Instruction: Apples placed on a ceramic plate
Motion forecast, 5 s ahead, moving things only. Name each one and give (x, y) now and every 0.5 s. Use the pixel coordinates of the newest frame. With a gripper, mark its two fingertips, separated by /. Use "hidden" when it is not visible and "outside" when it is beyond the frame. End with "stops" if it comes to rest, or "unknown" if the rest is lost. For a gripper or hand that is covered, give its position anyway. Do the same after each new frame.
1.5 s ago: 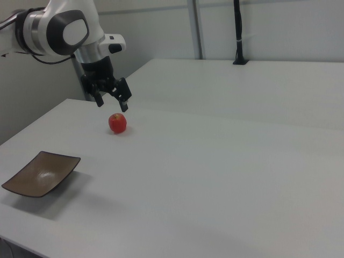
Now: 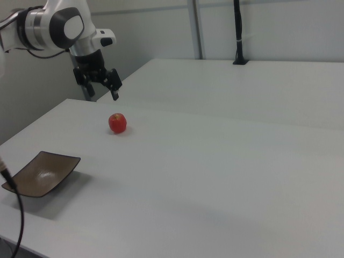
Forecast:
red apple: (118, 123) (118, 123) (118, 123) (118, 123) (118, 123) (118, 123) (118, 123) (115, 114) (107, 89) (99, 63) (80, 80)
black two-finger gripper: (92, 96)/(116, 99) (97, 100)/(119, 104) (102, 105)/(122, 109) (107, 109)/(125, 113) (108, 114)/(125, 118) (109, 118)/(125, 122) (111, 120)/(126, 123) (110, 111)/(124, 115) (101, 86)/(115, 90) (93, 61)/(107, 65) (73, 78)/(90, 82)

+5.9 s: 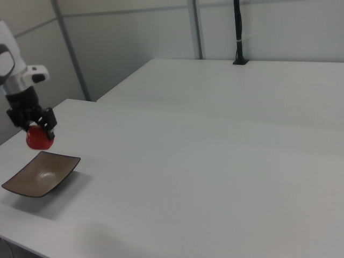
red apple: (40, 138) (29, 158) (33, 165) (39, 169) (42, 172) stops
black two-finger gripper: (30, 134)/(52, 139) (19, 155)/(40, 159) (24, 161)/(44, 165) (31, 165)/(49, 169) (34, 166)/(51, 170) (32, 162)/(51, 166) (26, 150)/(48, 154) (7, 114)/(37, 119) (0, 81)/(38, 85) (38, 84)/(70, 89) (82, 93)/(108, 98)

